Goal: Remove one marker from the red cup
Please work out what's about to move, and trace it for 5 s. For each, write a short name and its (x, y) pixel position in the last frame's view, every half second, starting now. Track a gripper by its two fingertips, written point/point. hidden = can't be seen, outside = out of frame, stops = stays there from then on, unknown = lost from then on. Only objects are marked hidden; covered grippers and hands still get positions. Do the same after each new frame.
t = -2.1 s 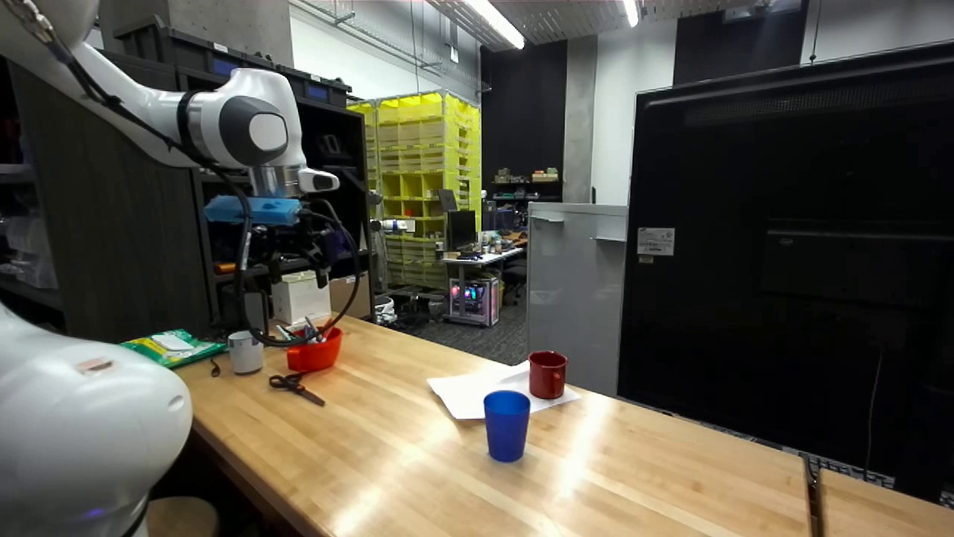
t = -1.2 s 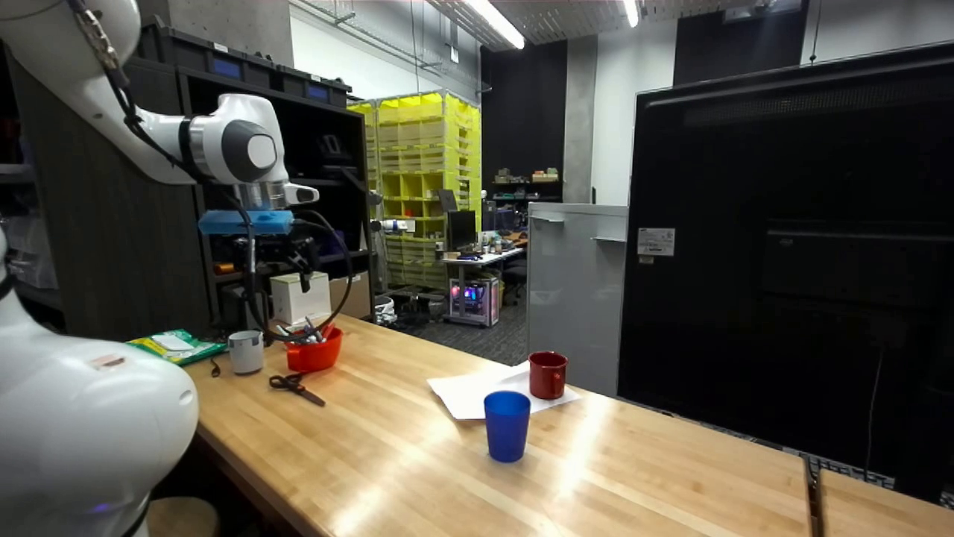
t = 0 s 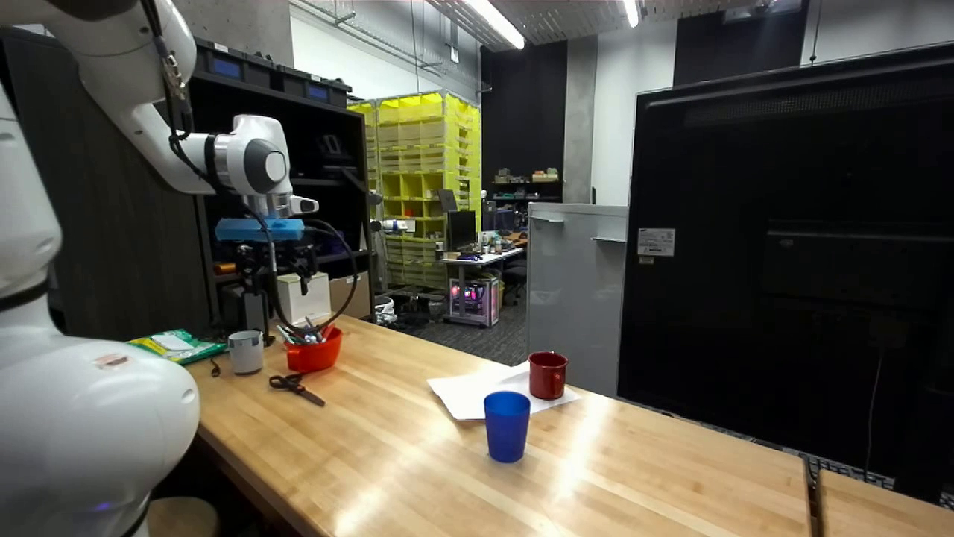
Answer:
gripper: (304, 295)/(261, 296) (302, 296)/(260, 298) (303, 295)/(261, 297) (309, 297)/(269, 300) (321, 303)/(283, 307) (321, 303)/(283, 308) (323, 312)/(286, 317) (321, 317)/(285, 322) (319, 317)/(284, 321) (320, 318)/(287, 321) (316, 322)/(297, 323)

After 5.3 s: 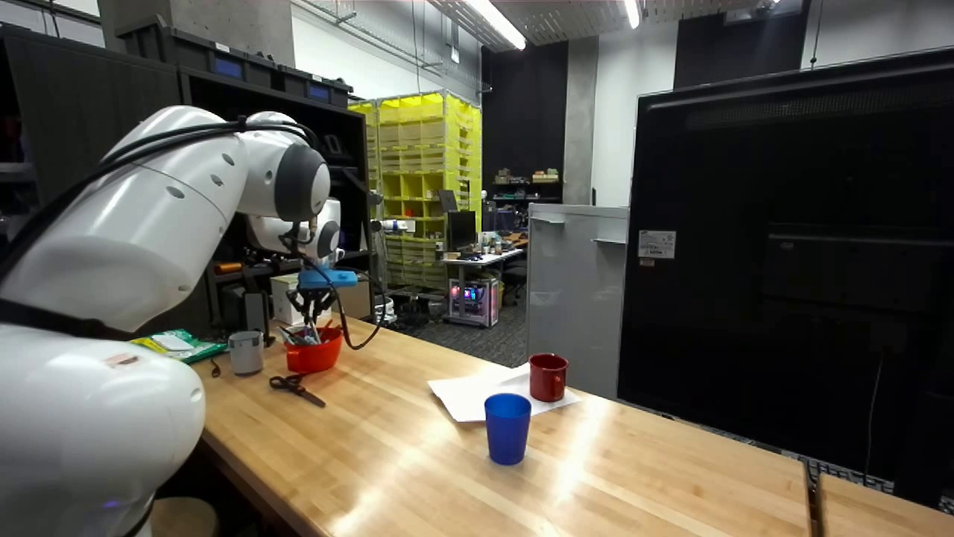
white marker with black cap: (316, 337) (318, 334) (328, 310) (345, 320) (361, 330) (370, 348) (364, 371) (363, 386) stops
gripper: (313, 322)/(307, 322) (317, 318)/(313, 319) (325, 295)/(321, 296) (349, 277)/(346, 277) (375, 295)/(371, 295) (375, 335)/(371, 335) (369, 358)/(365, 358) (371, 363)/(357, 363) (380, 345)/(348, 344) (381, 331)/(347, 328) (384, 325)/(349, 322)

